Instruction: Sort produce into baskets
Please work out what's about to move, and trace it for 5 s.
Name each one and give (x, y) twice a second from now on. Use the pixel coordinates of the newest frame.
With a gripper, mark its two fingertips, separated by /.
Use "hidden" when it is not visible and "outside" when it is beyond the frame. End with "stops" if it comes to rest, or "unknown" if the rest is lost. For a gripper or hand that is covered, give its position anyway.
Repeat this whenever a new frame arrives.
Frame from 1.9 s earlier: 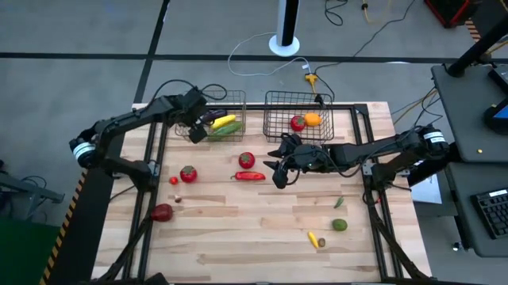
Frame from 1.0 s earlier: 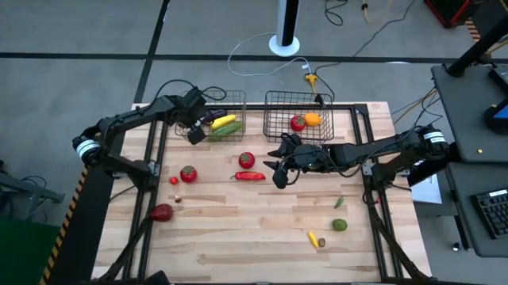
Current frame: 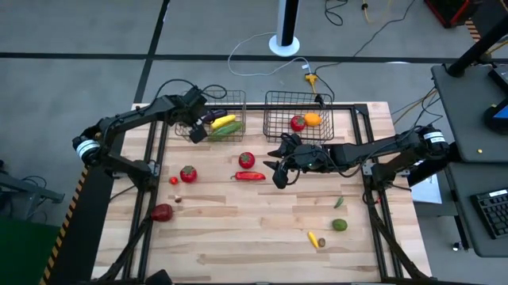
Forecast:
robot's left gripper: (193, 117)/(199, 128) (192, 116)/(200, 128) (193, 118)/(200, 130) (192, 116)/(201, 129) (194, 106)/(203, 119) (198, 139)/(202, 152) (190, 148)/(190, 149) (185, 139)/(185, 139) (206, 145)/(206, 145) (219, 142)/(219, 142) (220, 137)/(220, 137)

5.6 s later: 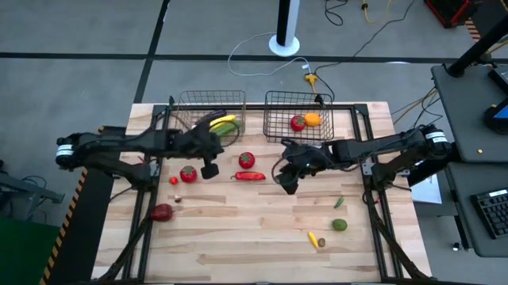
small green pod: (339, 203) (339, 203) (339, 203) (339, 203) (339, 203) (339, 203) (339, 203) hidden (286, 183) (263, 188) (256, 188)
robot's left gripper: (224, 151)/(224, 151) (223, 168)/(223, 168) (226, 177)/(226, 177) (224, 172)/(224, 172) (220, 164)/(220, 164) (219, 164)/(219, 164) (222, 166)/(222, 166) (231, 187)/(231, 187) (235, 188)/(235, 188) (239, 179)/(238, 187) (252, 179)/(252, 190)
robot's right gripper: (276, 178)/(280, 172) (295, 196)/(300, 190) (325, 204)/(333, 198) (334, 201)/(344, 197) (337, 205)/(347, 203) (334, 205)/(345, 203) (338, 203)/(341, 203) (320, 198)/(321, 198) (284, 184)/(285, 182) (261, 188)/(261, 186) (254, 190)/(255, 188)

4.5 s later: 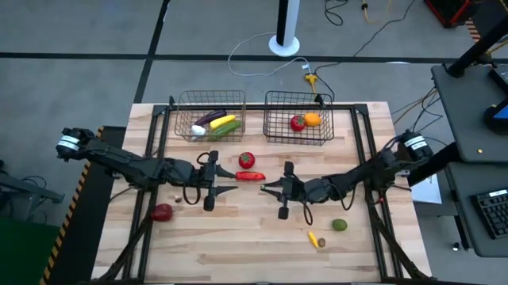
small green pod: (263, 188) (256, 188) (256, 188) (256, 188) (256, 187) (246, 164) hidden hidden hidden hidden hidden
robot's left gripper: (239, 179)/(238, 187) (252, 179)/(252, 190) (257, 182)/(257, 191) (257, 186)/(257, 186) (257, 185)/(257, 185) (251, 171)/(251, 171) (216, 114)/(216, 114) (207, 114)/(207, 114) (206, 116)/(207, 117) (208, 116)/(211, 118) (220, 133)/(221, 136)
robot's right gripper: (261, 188)/(261, 186) (254, 190)/(255, 188) (254, 189)/(254, 187) (254, 188)/(254, 186) (253, 191)/(254, 184) (259, 184)/(261, 173) (263, 179)/(266, 168) stops

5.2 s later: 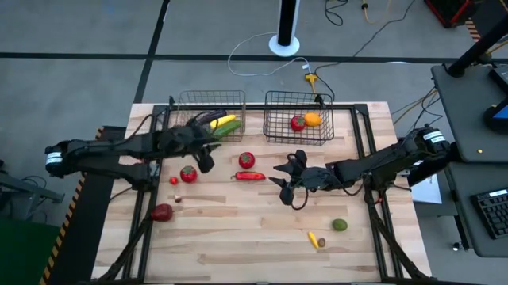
robot's right gripper: (269, 177)/(273, 168) (291, 199)/(293, 189) (326, 220)/(327, 209) (344, 234)/(345, 218) (341, 235)/(342, 220) (340, 233)/(342, 222) (325, 231)/(327, 221) (291, 189)/(295, 180) (285, 133)/(292, 126) (290, 125)/(297, 119) (285, 121)/(291, 116)

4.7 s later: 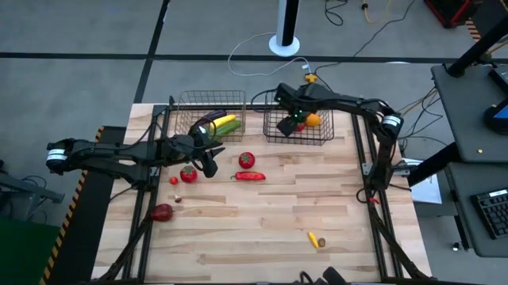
robot's left gripper: (223, 144)/(225, 148) (223, 144)/(225, 148) (223, 145)/(224, 148) (223, 145)/(224, 148) (225, 153)/(226, 157) (226, 163)/(227, 167) (226, 166)/(227, 170) (228, 168)/(229, 172) (234, 165)/(235, 169) (240, 165)/(241, 169) (244, 166)/(245, 170)
robot's right gripper: (291, 125)/(297, 119) (281, 121)/(288, 115) (278, 119)/(284, 113) (276, 120)/(286, 112) (276, 118)/(285, 109) (270, 145)/(277, 133) (287, 195)/(292, 180) (306, 220)/(313, 207) (310, 239)/(318, 227) (310, 242)/(317, 231) (309, 241)/(313, 234)

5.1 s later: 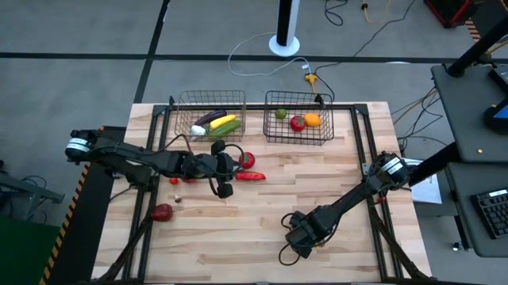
yellow baby corn: (313, 240) hidden hidden (257, 185) (255, 183) (254, 184) (250, 179) (244, 165) hidden (212, 114) (210, 113)
robot's left gripper: (244, 165)/(244, 169) (244, 164)/(245, 168) (250, 175)/(249, 179) (245, 186)/(244, 191) (253, 184)/(250, 195) (259, 186)/(257, 195) (257, 189)/(257, 191) (246, 169)/(247, 169) (213, 123)/(213, 124) (209, 118)/(209, 119) (204, 118)/(205, 119)
robot's right gripper: (309, 240)/(313, 234) (307, 233)/(308, 231) (275, 196)/(275, 194) (254, 185)/(254, 183) (253, 184)/(253, 182) (253, 185)/(253, 182) (253, 186)/(253, 179) (258, 173)/(260, 163) stops

